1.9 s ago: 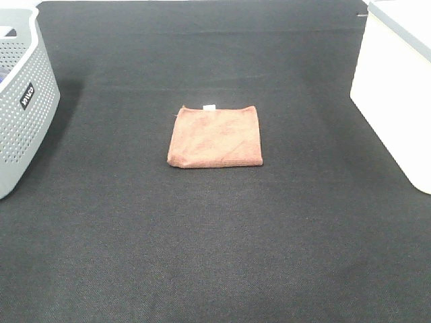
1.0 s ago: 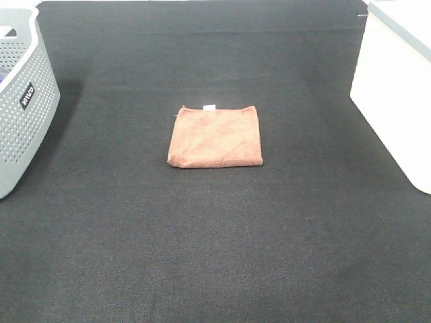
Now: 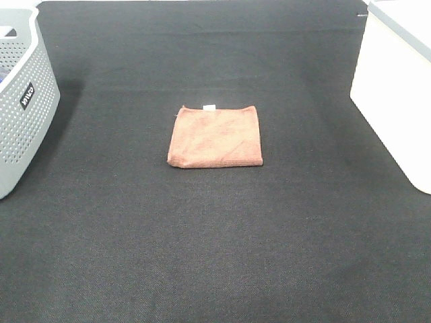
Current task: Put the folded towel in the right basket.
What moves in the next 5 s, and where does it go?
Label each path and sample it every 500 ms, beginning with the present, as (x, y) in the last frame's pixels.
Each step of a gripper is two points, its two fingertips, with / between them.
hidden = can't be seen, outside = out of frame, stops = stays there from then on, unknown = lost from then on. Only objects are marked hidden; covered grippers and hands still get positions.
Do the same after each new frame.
black robot gripper: outside outside outside outside outside outside outside (278, 66)/(315, 68) (262, 87)/(296, 94) (244, 115)/(273, 126) (237, 134)/(262, 142)

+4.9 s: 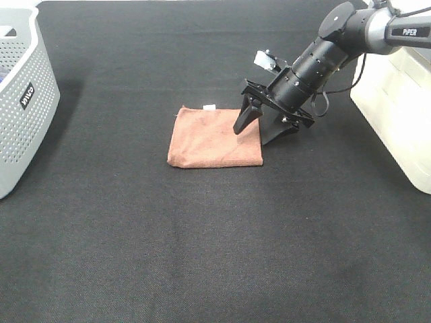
folded orange towel: (215, 137) (214, 138) (223, 130) (243, 111) (300, 50) (385, 19) hidden hidden hidden hidden hidden
black robot gripper: (236, 133)/(263, 143) (239, 136)/(255, 136) (246, 117)/(257, 116) (262, 86)/(269, 84) (313, 11)/(319, 10) outside outside outside outside outside outside

